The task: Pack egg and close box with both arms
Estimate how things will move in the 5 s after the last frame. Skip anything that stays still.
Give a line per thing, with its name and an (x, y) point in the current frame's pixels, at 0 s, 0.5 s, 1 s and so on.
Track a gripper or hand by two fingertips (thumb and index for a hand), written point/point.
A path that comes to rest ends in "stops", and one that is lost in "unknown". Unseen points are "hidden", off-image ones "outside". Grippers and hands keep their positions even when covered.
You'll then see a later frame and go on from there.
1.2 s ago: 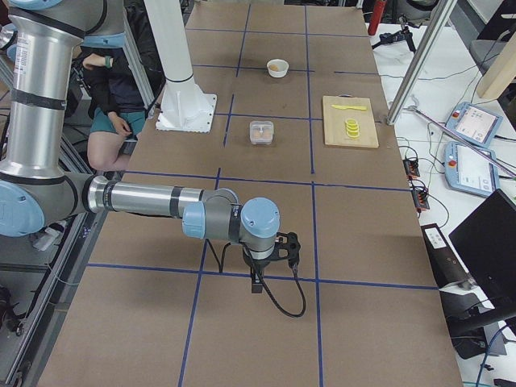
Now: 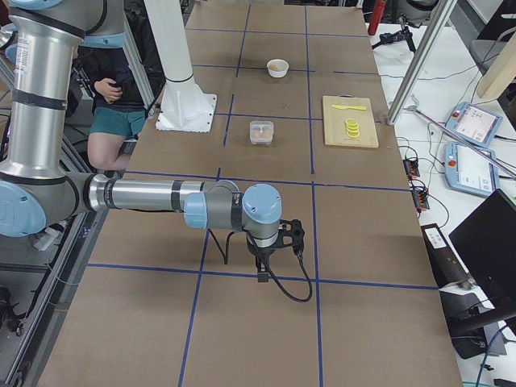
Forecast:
robot's left gripper: outside outside outside outside (305, 10)/(296, 16) (295, 32)/(288, 38) (285, 51)/(279, 56) (282, 62)/(276, 66) (280, 66)/(276, 70) stops
robot's right gripper: (261, 248)/(263, 276) (269, 236)/(273, 264) (271, 234)/(275, 262) stops

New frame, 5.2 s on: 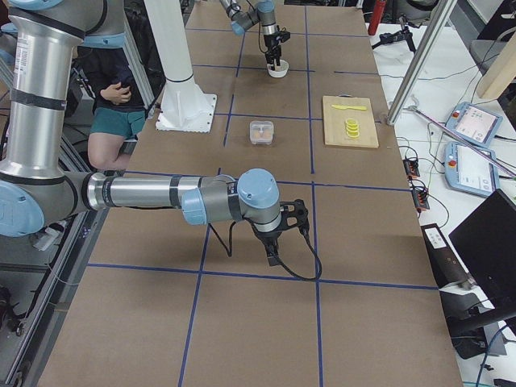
brown egg: (274, 68) (274, 68) (274, 68) (276, 66) (280, 62) (284, 59) (288, 57) (293, 55) (286, 68) (277, 84) (271, 94)
hand on the left: (121, 83)/(130, 89) (127, 97)/(131, 103) (133, 111)/(133, 118) (134, 117)/(133, 124) (132, 115)/(132, 123) (130, 114)/(131, 122) (129, 113)/(130, 121) outside outside outside outside
robot's left gripper: (277, 69)/(272, 73) (275, 71)/(271, 74) (275, 71)/(270, 75) (275, 71)/(270, 75) (275, 71)/(271, 74) (282, 65)/(277, 68) (290, 57)/(285, 61) (295, 58)/(288, 60) (296, 65)/(289, 66) (281, 85)/(274, 86) (271, 104)/(265, 106)

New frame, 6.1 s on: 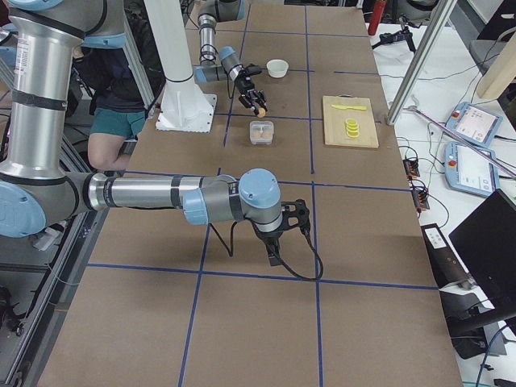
brown egg: (260, 113) (260, 115) (260, 118) (260, 120) (259, 121) (258, 122) (257, 124) stops
robot's left gripper: (265, 114)/(258, 117) (265, 118)/(257, 121) (264, 120)/(256, 122) (263, 122)/(255, 125) (263, 123)/(255, 126) (262, 124)/(254, 126) (262, 124)/(252, 126) (263, 122)/(252, 125) (267, 113)/(252, 115) (273, 99)/(259, 101) (296, 69)/(286, 74)

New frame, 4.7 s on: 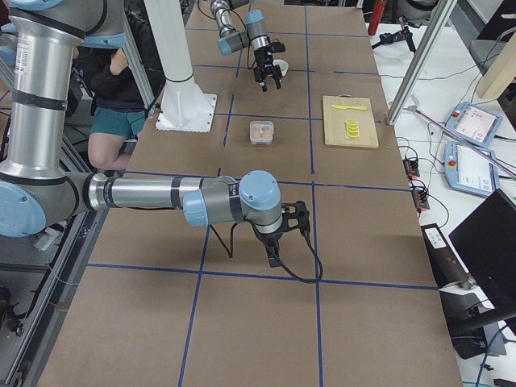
hand on the left: (113, 56)/(122, 49) (113, 55)/(122, 49) (114, 55)/(122, 49) (114, 55)/(121, 49) (114, 55)/(121, 49) (114, 56)/(120, 49) outside outside outside (94, 53)/(98, 50) outside
robot's left gripper: (279, 91)/(266, 94) (305, 54)/(296, 61) (318, 19)/(308, 29) outside/(307, 3) outside outside stops
robot's right gripper: (271, 233)/(275, 261) (271, 233)/(275, 261) (271, 233)/(275, 261) (272, 232)/(277, 260) (274, 225)/(276, 252) (274, 195)/(274, 220) (268, 170)/(268, 192) (264, 145)/(263, 165) (264, 124)/(263, 142) (266, 119)/(264, 137) (272, 127)/(270, 144)

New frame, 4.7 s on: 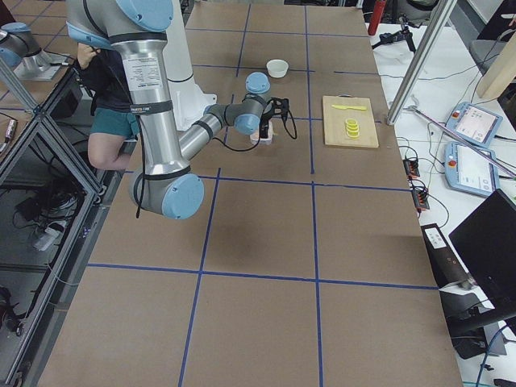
robot's right gripper: (268, 121)/(266, 138) (276, 131)/(274, 148) (286, 151)/(287, 168) (293, 191)/(300, 211) (280, 251)/(285, 278) (265, 274)/(265, 304) (264, 271)/(264, 301) (262, 269)/(261, 299) stops

